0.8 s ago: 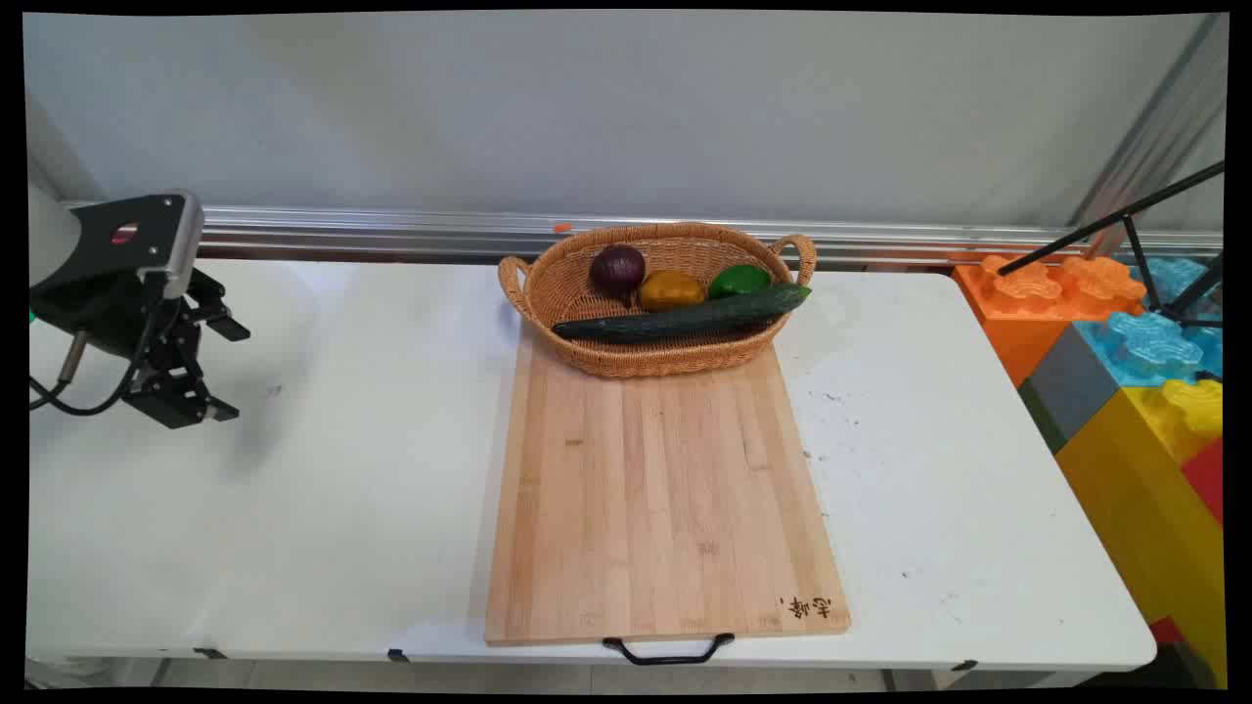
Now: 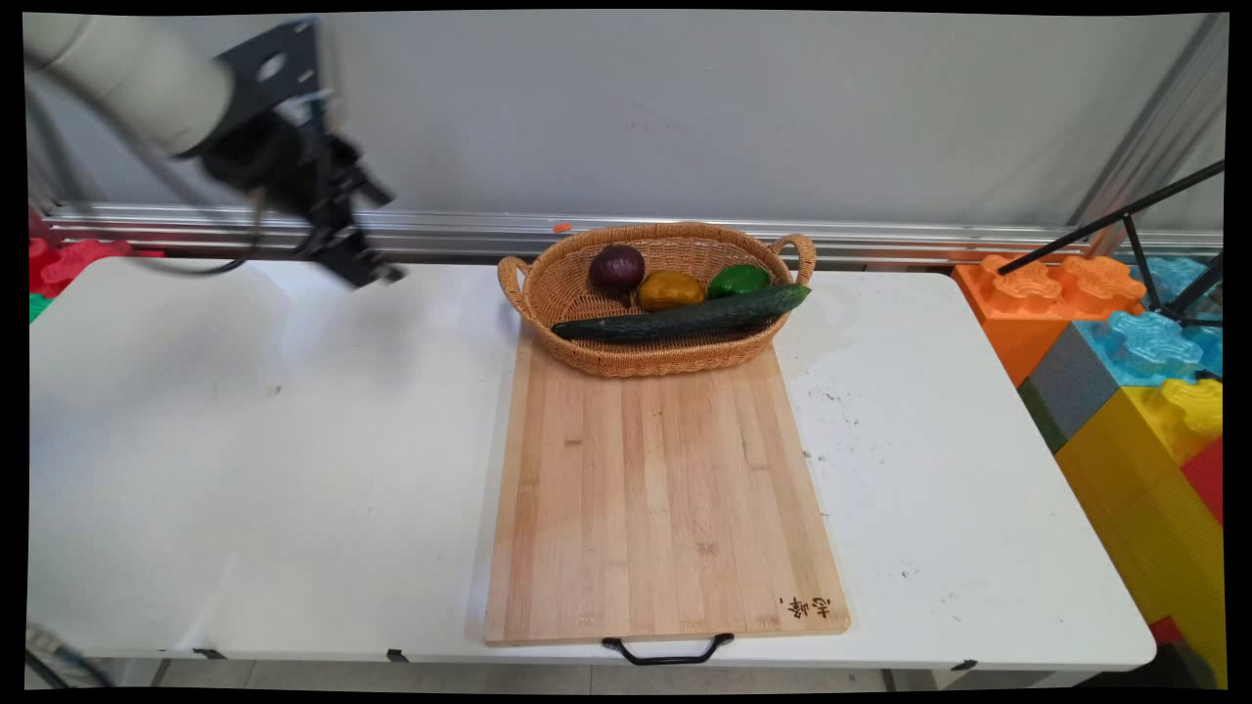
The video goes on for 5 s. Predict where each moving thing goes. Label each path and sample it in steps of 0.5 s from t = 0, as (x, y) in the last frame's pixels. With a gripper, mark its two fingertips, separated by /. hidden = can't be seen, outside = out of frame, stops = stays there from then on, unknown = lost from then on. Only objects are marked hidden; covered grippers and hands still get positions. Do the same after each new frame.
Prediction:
yellow potato: (671, 291) (671, 291) (671, 291) (671, 291) (671, 291) (672, 290) (684, 289) (700, 289) (722, 327) (737, 386) (731, 422)
black robot gripper: (391, 198)/(403, 274) (512, 195)/(519, 264) (620, 198)/(624, 259) (648, 228)/(650, 283) (663, 253)/(663, 304) (669, 269)/(670, 306) (682, 273)/(685, 304) (699, 271)/(703, 302) (720, 308)/(728, 341) (736, 368)/(746, 403) (731, 405)/(741, 438)

